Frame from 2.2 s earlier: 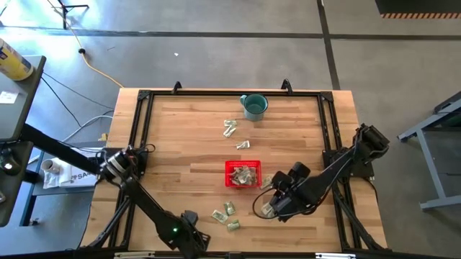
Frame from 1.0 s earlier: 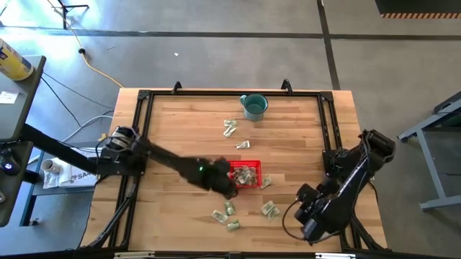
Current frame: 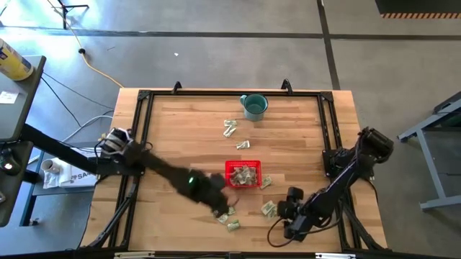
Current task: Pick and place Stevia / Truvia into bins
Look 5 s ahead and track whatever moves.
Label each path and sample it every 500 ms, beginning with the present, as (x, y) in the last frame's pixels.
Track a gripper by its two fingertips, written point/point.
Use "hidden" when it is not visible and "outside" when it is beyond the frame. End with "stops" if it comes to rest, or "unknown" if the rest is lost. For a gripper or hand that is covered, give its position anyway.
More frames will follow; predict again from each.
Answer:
green and white sweetener packet: (272, 212) hidden (269, 214) hidden hidden hidden (246, 173) stops
robot's left gripper: (215, 188)/(222, 199) (193, 205)/(201, 212) (191, 205)/(197, 211) (191, 205)/(197, 211) (191, 205)/(197, 211) (192, 207)/(198, 213) (212, 214)/(213, 223) (217, 214)/(217, 222) (220, 208)/(218, 223) (216, 211)/(214, 222) (216, 214)/(216, 215)
robot's right gripper: (282, 222)/(284, 209) (278, 218)/(277, 205) (274, 216)/(274, 208) (272, 213)/(272, 212) (251, 179)/(251, 178) (253, 185)/(256, 175) (273, 200)/(273, 186) (278, 208)/(280, 195) stops

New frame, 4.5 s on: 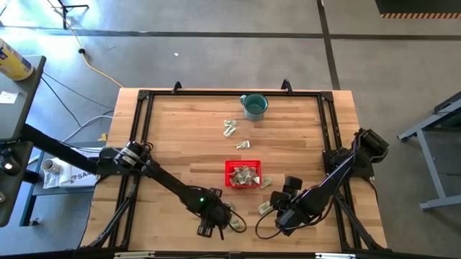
robot's left gripper: (216, 211)/(214, 222) (216, 214)/(216, 215) (222, 194)/(222, 195) (235, 171)/(236, 176) (209, 185)/(211, 194) (184, 203)/(188, 209) (184, 203)/(188, 208) (183, 202)/(186, 208) (184, 190)/(187, 195) (186, 185)/(190, 190) (186, 186)/(190, 191)
robot's right gripper: (278, 207)/(281, 194) (279, 207)/(282, 194) (287, 210)/(291, 197) (281, 215)/(283, 201) (267, 201)/(269, 191) (249, 180)/(250, 179) (274, 186)/(274, 182) (269, 192)/(267, 177) (271, 188)/(271, 175) (268, 191)/(267, 178) (268, 183)/(268, 182)

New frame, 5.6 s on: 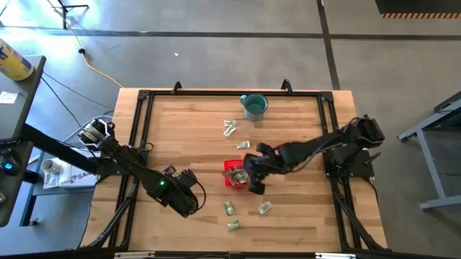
green and white sweetener packet: (229, 208) (229, 208) (229, 208) (229, 208) hidden hidden hidden (240, 171) stops
robot's left gripper: (187, 186)/(190, 191) (199, 191)/(200, 197) (213, 199)/(212, 205) (229, 200)/(226, 208) (233, 203)/(226, 214) (228, 207)/(226, 209) (234, 182)/(234, 183) (232, 168)/(230, 179) (210, 179)/(211, 189) (204, 188)/(205, 194) (204, 198)/(204, 203)
robot's right gripper: (250, 174)/(250, 172) (255, 193)/(256, 182) (268, 218)/(267, 204) (267, 216)/(269, 202) (267, 215)/(269, 201) (269, 212)/(271, 198) (272, 206)/(275, 193) (268, 217)/(267, 204) (267, 214)/(264, 201) (261, 204)/(261, 200) (251, 187)/(251, 187)

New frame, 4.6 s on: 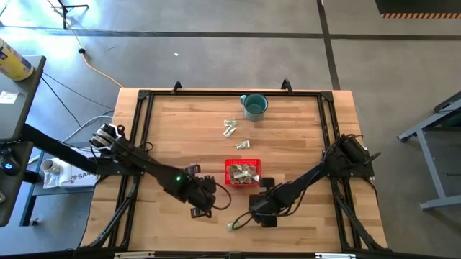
robot's left gripper: (204, 189)/(205, 194) (204, 200)/(205, 205) (204, 204)/(205, 209) (225, 214)/(226, 224) (234, 219)/(235, 232) (234, 221)/(235, 232) (233, 219)/(233, 220) (240, 174)/(240, 174) (244, 174)/(244, 175) (238, 178)/(238, 180) (234, 173)/(235, 177)
robot's right gripper: (261, 202)/(261, 201) (249, 180)/(249, 179) (244, 180)/(247, 169) (267, 210)/(272, 198) (294, 208)/(299, 194) (302, 205)/(308, 192) (300, 203)/(306, 191) (299, 186)/(305, 177) (303, 190)/(308, 181) (301, 188)/(306, 179) (295, 182)/(301, 173)

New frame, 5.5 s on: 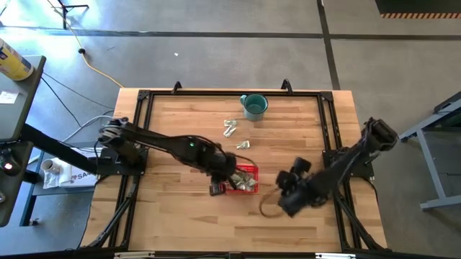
green and white sweetener packet: (243, 145) (243, 145) (243, 145) hidden (243, 154) (244, 156) (246, 160) (247, 163) (247, 165) hidden hidden
robot's left gripper: (226, 171)/(227, 178) (210, 145)/(212, 151) (210, 117)/(213, 121) (207, 109)/(210, 113) (215, 115)/(217, 119) (222, 120)/(224, 124) (221, 120)/(223, 124) (216, 124)/(218, 128) stops
robot's right gripper: (283, 184)/(287, 174) (248, 155)/(250, 146) (244, 147)/(244, 138) (248, 148)/(248, 144) (245, 144)/(245, 144) (248, 172)/(248, 168) (254, 170)/(253, 165) (249, 162)/(249, 159) (250, 171)/(250, 164) (252, 171)/(252, 160) (253, 161)/(253, 161)

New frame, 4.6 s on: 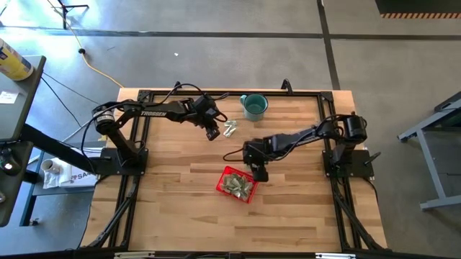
green and white sweetener packet: (230, 123) (230, 123) (230, 123) (230, 123) (230, 123) hidden (230, 122) (230, 120) (229, 119) (234, 150) (234, 187)
robot's left gripper: (216, 124)/(219, 128) (216, 123)/(218, 128) (219, 122)/(221, 126) (221, 124)/(224, 129) (224, 121)/(228, 129) (225, 119)/(227, 125) (227, 118)/(229, 124) (227, 120)/(227, 121) (224, 119)/(224, 119) (230, 148)/(230, 148) (226, 184)/(226, 185)
robot's right gripper: (253, 171)/(252, 161) (253, 159)/(253, 158) (249, 175)/(249, 174) (248, 191)/(247, 186) (257, 181)/(257, 167) (259, 169)/(263, 157) (259, 164)/(263, 152) (259, 163)/(263, 152) (261, 164)/(265, 152) (273, 171)/(275, 161) (282, 188)/(285, 177)

